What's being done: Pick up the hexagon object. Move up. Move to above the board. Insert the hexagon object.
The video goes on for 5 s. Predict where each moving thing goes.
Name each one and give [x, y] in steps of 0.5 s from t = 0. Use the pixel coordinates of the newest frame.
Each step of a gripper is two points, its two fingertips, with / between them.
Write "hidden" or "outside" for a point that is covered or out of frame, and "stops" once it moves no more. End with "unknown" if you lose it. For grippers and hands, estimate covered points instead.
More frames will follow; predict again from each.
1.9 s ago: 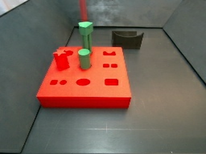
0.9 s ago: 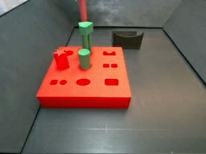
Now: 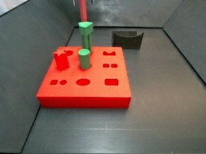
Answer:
red hexagonal peg: [84, 15] [84, 15] [84, 15] [83, 15] [83, 15] [84, 12] [84, 9] hidden hidden hidden [88, 2]
gripper: [92, 4]/[76, 6] [90, 7]/[74, 9] [91, 7]/[75, 9] [86, 7]/[79, 8] [86, 7]/[79, 8] [87, 3]/[79, 4] outside outside outside outside outside

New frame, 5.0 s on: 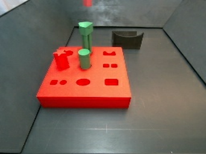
red hexagonal peg: [88, 2] [89, 5] [91, 9] [90, 12] [75, 13] [65, 17] [60, 21] [59, 25] [57, 27] [59, 28] [61, 29]
gripper: outside outside outside outside outside outside [64, 8]/[52, 8] [64, 16]/[54, 15] [61, 20]/[54, 17] [63, 22]/[57, 19] [64, 21]/[59, 19]

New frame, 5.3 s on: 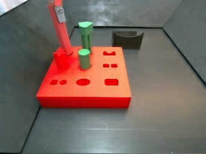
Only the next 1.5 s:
red hexagonal peg: [61, 29] [61, 32] [62, 34] [62, 36]
gripper: [64, 22]/[59, 19] [66, 22]/[62, 19] [61, 25]/[57, 21] [67, 33]/[63, 29]

